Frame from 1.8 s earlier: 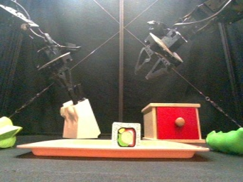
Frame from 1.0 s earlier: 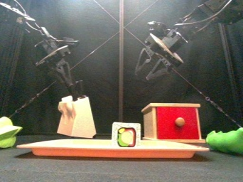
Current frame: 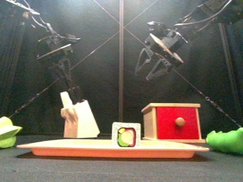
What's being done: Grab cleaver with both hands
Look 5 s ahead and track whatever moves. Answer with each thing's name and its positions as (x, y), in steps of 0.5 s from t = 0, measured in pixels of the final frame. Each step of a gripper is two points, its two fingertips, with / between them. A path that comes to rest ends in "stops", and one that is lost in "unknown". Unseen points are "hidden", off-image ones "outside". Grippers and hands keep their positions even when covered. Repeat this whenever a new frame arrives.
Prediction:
white cleaver with black handle: (69, 101) (71, 95) (68, 81) (66, 68) (73, 56) (94, 39) (98, 31) (100, 33) (103, 36) (103, 38) (103, 38)
left gripper: (70, 82)/(68, 83) (72, 75)/(69, 76) (67, 60)/(65, 62) (63, 46)/(61, 48) (65, 33)/(63, 35) (78, 19)/(76, 22) (78, 12)/(77, 15) (78, 16)/(77, 19) (80, 20)/(78, 24) (79, 22)/(78, 26) (79, 23)/(78, 27)
right gripper: (136, 74)/(148, 79) (136, 74)/(148, 79) (136, 74)/(148, 79) (136, 75)/(148, 79) (137, 75)/(148, 80) (142, 69)/(152, 75) (145, 59)/(155, 67) (146, 55)/(155, 64) (145, 55)/(154, 63) (145, 53)/(154, 62) (144, 39)/(152, 51)

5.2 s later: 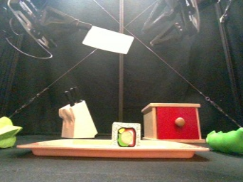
white cleaver with black handle: (103, 38) (103, 38) (103, 38) (103, 38) (103, 38) (103, 38) (105, 34) (107, 37) (109, 39) (110, 41) (111, 44)
left gripper: (79, 23)/(78, 27) (79, 22)/(78, 26) (79, 22)/(78, 26) (79, 22)/(78, 26) (79, 22)/(78, 26) (79, 22)/(78, 26) (81, 21)/(80, 24) (83, 23)/(82, 27) (85, 25)/(84, 29) (85, 29)/(84, 33) (83, 35)/(82, 38)
right gripper: (143, 31)/(151, 44) (134, 22)/(140, 37) (129, 22)/(134, 41) (152, 25)/(159, 42) (159, 39)/(169, 52) (159, 47)/(166, 63) (144, 42)/(145, 58) (137, 43)/(136, 58) (130, 44)/(128, 57) (127, 45)/(126, 55) (129, 46)/(129, 50)

